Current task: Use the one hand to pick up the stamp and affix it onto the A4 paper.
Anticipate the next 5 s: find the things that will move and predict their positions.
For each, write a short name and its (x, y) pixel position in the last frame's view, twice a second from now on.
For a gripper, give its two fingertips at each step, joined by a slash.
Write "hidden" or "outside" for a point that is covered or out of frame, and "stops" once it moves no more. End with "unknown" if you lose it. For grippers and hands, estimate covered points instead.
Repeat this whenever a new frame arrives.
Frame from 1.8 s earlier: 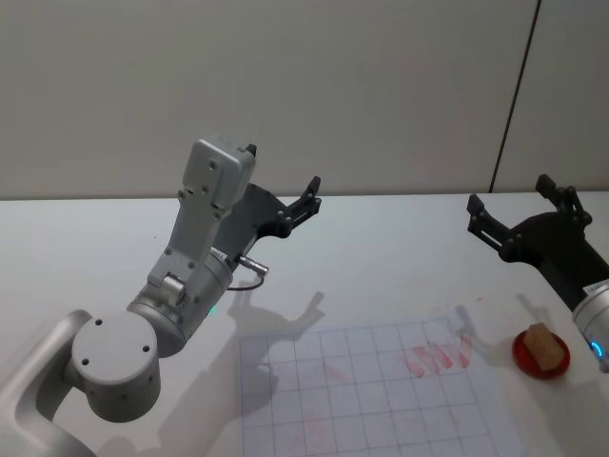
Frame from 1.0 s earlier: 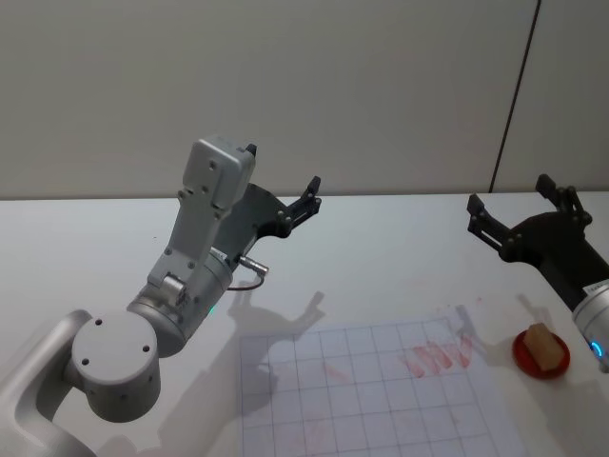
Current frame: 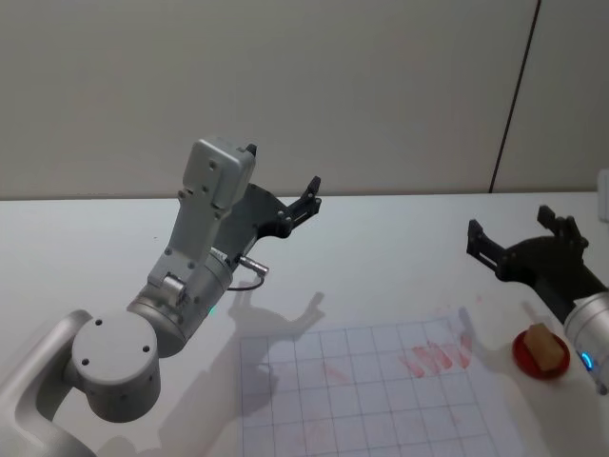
wooden stamp: (543, 347) (543, 347) (543, 347) (543, 347) (543, 346) (543, 346) (542, 348) (544, 337) (537, 302) (496, 296) (455, 318)
robot's right gripper: (473, 230)/(537, 215) (501, 270)/(567, 257) (517, 300)/(582, 286) (519, 325)/(581, 312) (522, 337)/(567, 328) (530, 343)/(547, 339) (532, 348)/(545, 345) (535, 345)/(549, 342) (532, 297)/(546, 293) (490, 289)/(504, 284) (445, 321)/(457, 315)

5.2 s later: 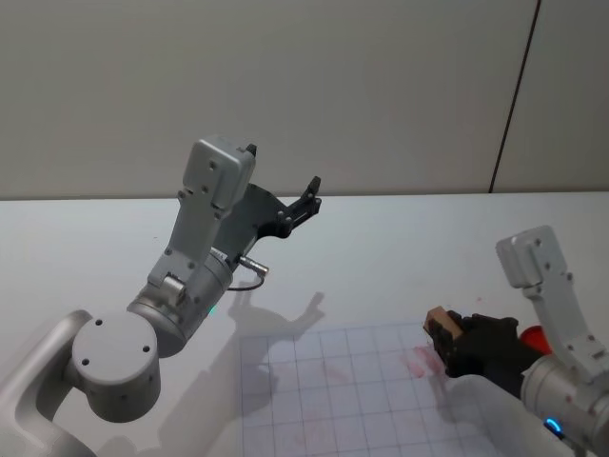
wooden stamp: (442, 328) (423, 331) (409, 331) (401, 335) (396, 337) (397, 337) (400, 312) (419, 282) (464, 276) (515, 294) (542, 315)
robot's right gripper: (434, 328)/(446, 322) (413, 334)/(425, 327) (399, 329)/(411, 322) (390, 337)/(401, 330) (387, 344)/(398, 337) (387, 347)/(398, 340) (390, 326)/(401, 319) (402, 276)/(415, 270) (449, 276)/(462, 272) (505, 295)/(519, 291) (533, 317)/(547, 313)

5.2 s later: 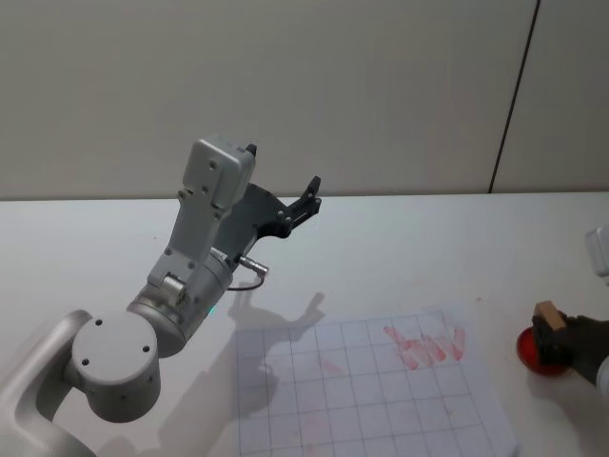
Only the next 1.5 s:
wooden stamp: (548, 324) (548, 329) (547, 335) (547, 340)
robot's right gripper: (537, 323)/(551, 320) (528, 335)/(559, 327) (520, 318)/(580, 302) (531, 281)/(598, 260)

